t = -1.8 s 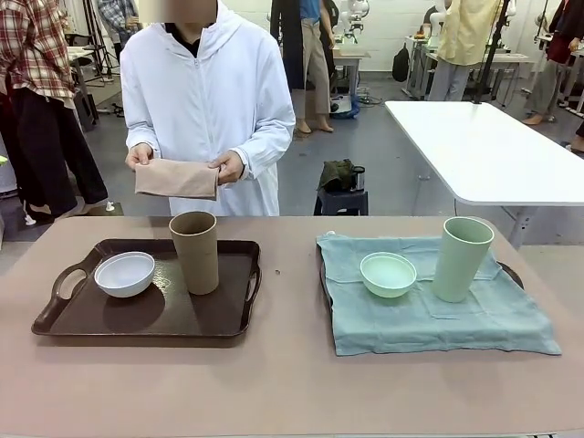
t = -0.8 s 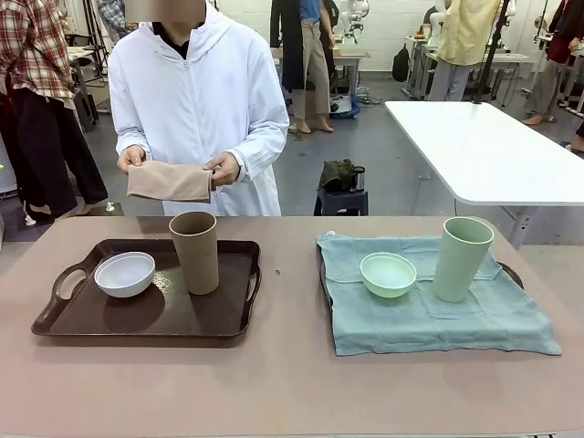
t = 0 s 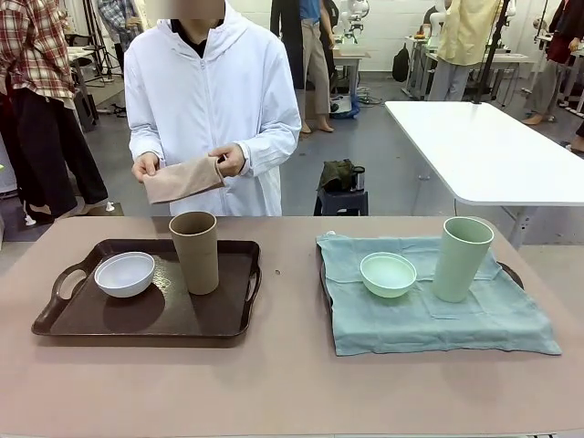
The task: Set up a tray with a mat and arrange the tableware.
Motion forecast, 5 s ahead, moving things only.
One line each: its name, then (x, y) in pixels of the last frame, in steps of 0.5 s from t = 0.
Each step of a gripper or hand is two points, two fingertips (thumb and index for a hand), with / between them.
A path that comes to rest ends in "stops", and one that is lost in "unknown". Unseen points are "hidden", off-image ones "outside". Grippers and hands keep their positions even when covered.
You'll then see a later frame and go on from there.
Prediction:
beige cloth mat: (183, 180) (202, 184) (211, 185) (208, 184) (208, 183) (212, 186) (207, 184) (210, 189) (201, 174) (194, 163) (195, 173)
hand on the left: (152, 174)/(145, 178) (182, 157)/(182, 167) (198, 148)/(198, 161) (202, 149)/(199, 158) (202, 148)/(201, 155) (201, 150)/(201, 160) (181, 145)/(182, 154) (130, 144)/(135, 152) (125, 120)/(133, 132) (128, 101)/(137, 115) (166, 106)/(169, 116)
hand on the right: (209, 154)/(217, 165) (204, 152)/(211, 161) (200, 151)/(206, 158) (211, 146)/(211, 158) (207, 150)/(214, 160) (203, 151)/(211, 159) (225, 146)/(226, 154) (275, 149)/(271, 156) (277, 149)/(272, 157) (270, 147)/(264, 154) (226, 133)/(222, 141)
robot's left gripper: outside (4, 179)/outside (25, 182)/outside (40, 178)/outside (44, 173)/outside (53, 181)/outside (74, 202)/(28, 197) (73, 205)/(36, 206) (85, 200)/(39, 200) (88, 232)/(38, 233) (95, 243)/(48, 245)
robot's right gripper: outside outside (475, 188)/(460, 168) (374, 242)/(357, 257) (351, 244)/(334, 263) (334, 239)/(324, 264) (263, 223)/(266, 256) (247, 231)/(250, 262) (247, 234)/(249, 263) (236, 249)/(234, 274) (221, 238)/(218, 265)

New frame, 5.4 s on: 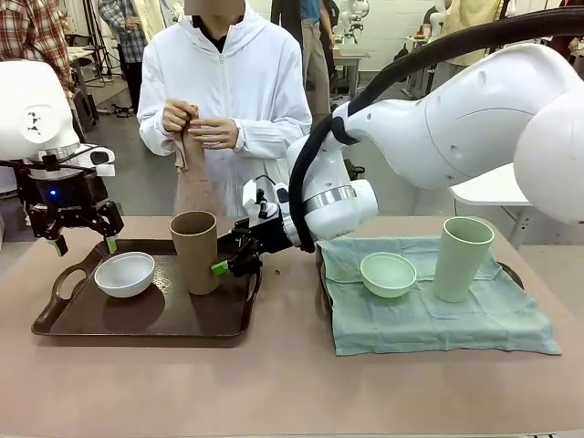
beige cloth mat: (195, 181) (222, 171) (213, 172) (186, 174) (197, 175) (198, 174) (203, 171) (207, 166) (197, 163) (182, 178) (159, 241)
white bowl: (125, 274) (125, 274) (125, 274) (125, 274) (125, 274) (126, 274) (129, 270) (114, 247) (84, 203) (69, 179) (69, 180)
tall brown cup: (196, 252) (196, 252) (194, 248) (193, 245) (192, 244) (192, 244) (192, 244) (186, 226) (169, 179) (152, 139) (149, 143)
hand on the left: (196, 109)/(194, 116) (192, 128)/(194, 134) (178, 120)/(181, 127) (188, 121)/(183, 127) (195, 120)/(188, 126) (192, 121)/(191, 128) (148, 111)/(149, 120) (127, 98)/(127, 109) (111, 91)/(109, 103) (68, 107)/(66, 119) (25, 209)/(38, 224)
hand on the right: (192, 122)/(189, 130) (209, 113)/(208, 120) (227, 125)/(225, 132) (198, 120)/(198, 128) (193, 125)/(190, 132) (202, 127)/(198, 134) (249, 126)/(245, 133) (277, 117)/(274, 125) (271, 111)/(268, 119) (264, 130)/(260, 140) (257, 226)/(251, 236)
robot's left gripper: (109, 252)/(65, 254) (118, 257)/(75, 259) (124, 265)/(83, 267) (124, 265)/(83, 268) (110, 273)/(100, 273) (107, 277)/(106, 277) (107, 275)/(106, 275) (95, 258)/(93, 258) (52, 201)/(50, 201) (43, 184)/(40, 184) (43, 185)/(41, 185)
robot's right gripper: (219, 244)/(214, 270) (208, 249)/(203, 275) (202, 247)/(197, 272) (197, 245)/(191, 271) (190, 250)/(186, 267) (188, 250)/(185, 267) (187, 255)/(186, 262) (188, 242)/(186, 266) (164, 181)/(162, 209) (156, 149)/(152, 180) (152, 154)/(148, 185)

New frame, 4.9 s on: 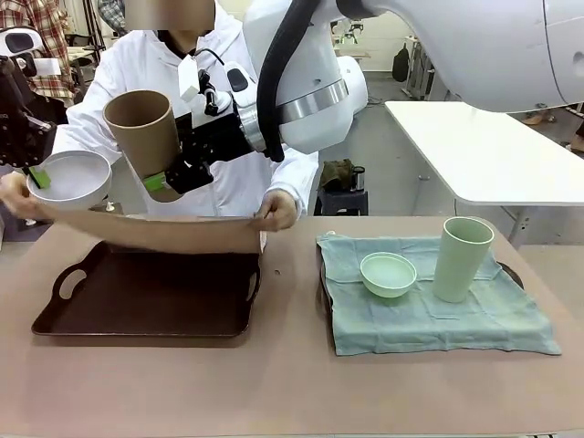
beige cloth mat: (160, 234) (154, 271) (148, 303) stops
white bowl: (69, 180) (69, 180) (69, 180) (69, 180) (69, 180) (69, 180) (72, 189) (85, 226) (88, 228) (108, 251) (117, 266)
tall brown cup: (149, 143) (149, 143) (149, 143) (149, 143) (148, 143) (148, 143) (157, 152) (193, 190) (194, 194) (200, 231) (198, 248)
hand on the left: (27, 193)/(39, 212) (15, 269)/(34, 273) (50, 273)/(34, 294) (91, 238)/(84, 247) (114, 224)/(104, 232) (147, 193)/(145, 202) (153, 197)/(154, 205) (151, 202)/(146, 208) (157, 201)/(152, 206) (190, 191)/(187, 197) (193, 189)/(189, 195)
hand on the right: (260, 214)/(254, 224) (243, 271)/(240, 281) (238, 266)/(254, 295) (262, 237)/(268, 252) (262, 228)/(264, 239) (262, 200)/(262, 207) (260, 197)/(260, 204) (273, 193)/(272, 200) (278, 192)/(277, 199) (288, 187)/(286, 194) (280, 186)/(279, 193)
robot's left gripper: (43, 185)/(41, 185) (43, 185)/(41, 185) (43, 185)/(41, 185) (43, 185)/(41, 185) (43, 185)/(41, 185) (43, 185)/(41, 185) (45, 191)/(43, 192) (61, 235)/(59, 235) (63, 234)/(61, 235) (84, 256)/(82, 257) (93, 273)/(91, 273)
robot's right gripper: (152, 154)/(148, 185) (152, 154)/(149, 185) (152, 154)/(149, 185) (152, 154)/(149, 185) (152, 154)/(149, 185) (152, 154)/(149, 185) (158, 157)/(154, 187) (193, 204)/(189, 228) (191, 201)/(187, 226) (196, 236)/(192, 260) (194, 253)/(190, 276)

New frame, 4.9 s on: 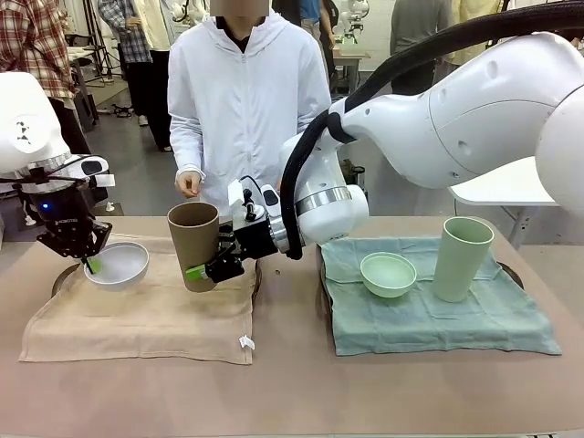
white bowl: (117, 266) (121, 273) (124, 279) stops
tall brown cup: (196, 245) (203, 256) (212, 260) (226, 257) (242, 248) (250, 222) (216, 216) (181, 223) (185, 230) (188, 236) (193, 245)
hand on the left: (195, 190)/(192, 195) (185, 188)/(181, 194) (182, 188)/(178, 195) (183, 189)/(179, 195) (185, 190)/(181, 196) (186, 191)/(182, 197) (187, 193)/(183, 199) (191, 198)/(187, 204) (195, 201)/(191, 208) (199, 205)/(195, 211) (202, 209)/(198, 214)
hand on the right: (285, 186)/(283, 193) (266, 187)/(268, 193) (262, 187)/(263, 194) (263, 187)/(264, 194) (266, 189)/(267, 196) (270, 193)/(269, 199) (275, 201)/(274, 207) (299, 215)/(300, 221) (304, 216)/(306, 222) (310, 216)/(311, 223) (314, 218)/(315, 224)
robot's left gripper: (92, 271)/(90, 271) (97, 276)/(95, 276) (105, 283)/(92, 284) (93, 256)/(58, 257) (61, 220)/(22, 219) (60, 195)/(20, 190) (63, 214)/(24, 210) stops
robot's right gripper: (192, 251)/(189, 274) (200, 262)/(196, 284) (205, 260)/(201, 286) (221, 235)/(213, 260) (263, 230)/(246, 249) (260, 193)/(236, 211) (225, 183)/(206, 203) (197, 204)/(184, 226) (197, 229)/(187, 251) (197, 220)/(186, 243) (198, 221)/(188, 243)

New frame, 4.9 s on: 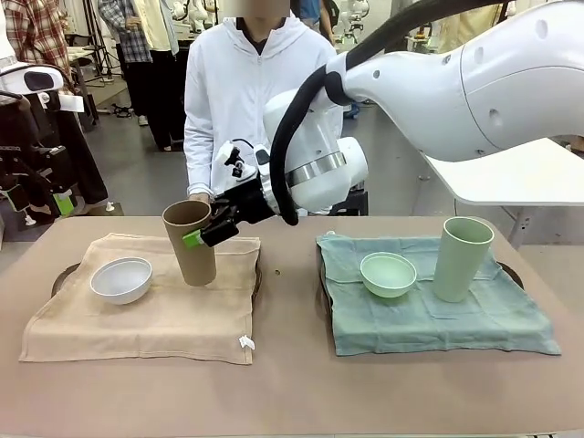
tall brown cup: (191, 242) (200, 257) stops
robot's right gripper: (197, 218)/(186, 240) (206, 237)/(196, 259) (211, 247)/(202, 268) (246, 273)/(237, 294) (245, 212)/(234, 237) (305, 193)/(285, 214) (339, 180)/(311, 198) (335, 184)/(307, 201) stops

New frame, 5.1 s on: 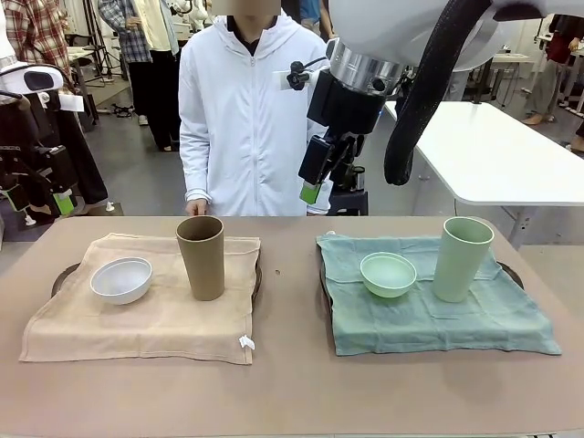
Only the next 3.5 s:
hand on the left: (202, 214)/(197, 220) (203, 214)/(199, 221) (203, 216)/(199, 222) (204, 216)/(200, 222) (195, 213)/(192, 218) (191, 212)/(187, 216) stops
hand on the right: (310, 223)/(312, 229) (312, 223)/(314, 229) (313, 223)/(315, 229) (311, 221)/(313, 227) (299, 215)/(303, 221) (293, 211)/(297, 216) stops
robot's left gripper: (64, 212)/(25, 208) (68, 214)/(29, 212) (95, 213)/(61, 225) (78, 174)/(57, 206) (30, 162)/(18, 197) (6, 174)/outside (0, 185)/(4, 216) (3, 191)/(7, 220)
robot's right gripper: (335, 183)/(307, 201) (342, 186)/(313, 200) (429, 208)/(399, 197) (491, 217)/(474, 195) (566, 232)/(572, 205) (582, 231)/outside (579, 222)/outside outside

